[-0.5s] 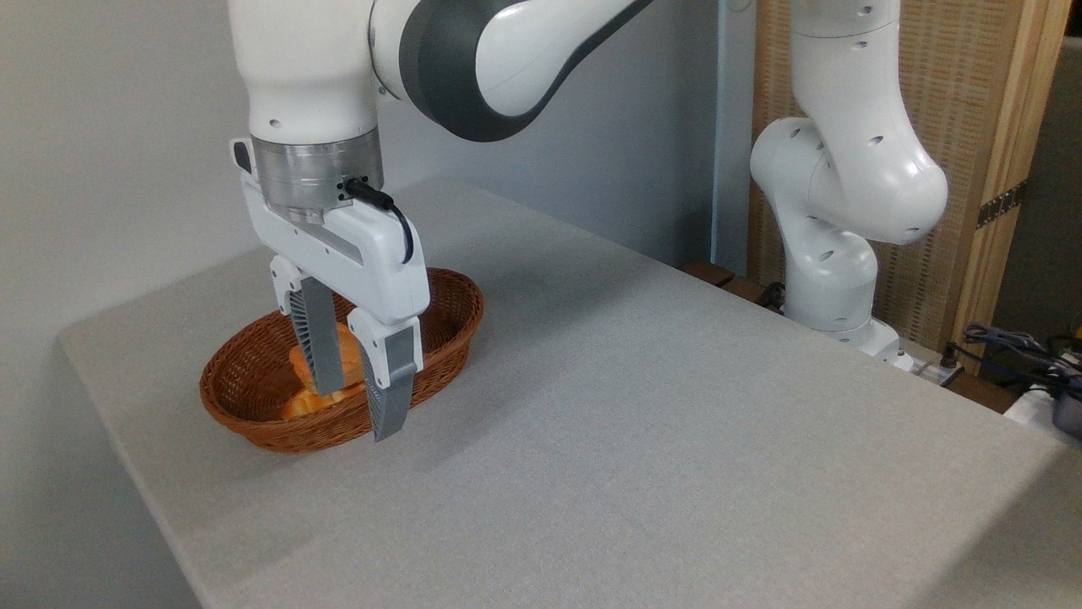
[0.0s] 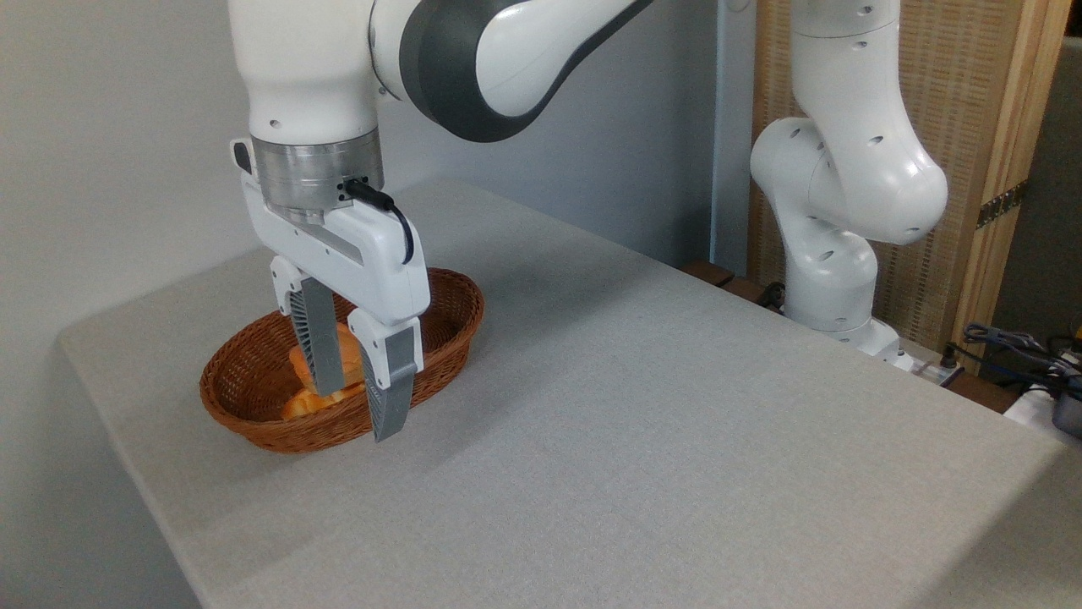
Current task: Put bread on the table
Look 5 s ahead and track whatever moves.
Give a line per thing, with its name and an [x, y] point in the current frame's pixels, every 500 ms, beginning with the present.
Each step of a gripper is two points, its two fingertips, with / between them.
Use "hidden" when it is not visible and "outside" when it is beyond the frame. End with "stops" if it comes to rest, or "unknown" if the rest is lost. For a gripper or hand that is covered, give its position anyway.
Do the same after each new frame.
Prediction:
round orange bread roll: [331, 360] [331, 360] [331, 360] [331, 360] [331, 360] [331, 361] [330, 362] [320, 352] [362, 384] [399, 422] [434, 460]
robot gripper: [330, 391]/[387, 436] [326, 385]/[382, 431] [322, 379]/[377, 425] [314, 359]/[362, 405] [311, 338]/[347, 381] [320, 347]/[350, 380] [324, 353]/[349, 379] [313, 342]/[338, 369] [349, 367]/[385, 394] [370, 391]/[418, 423] [386, 414]/[448, 452]

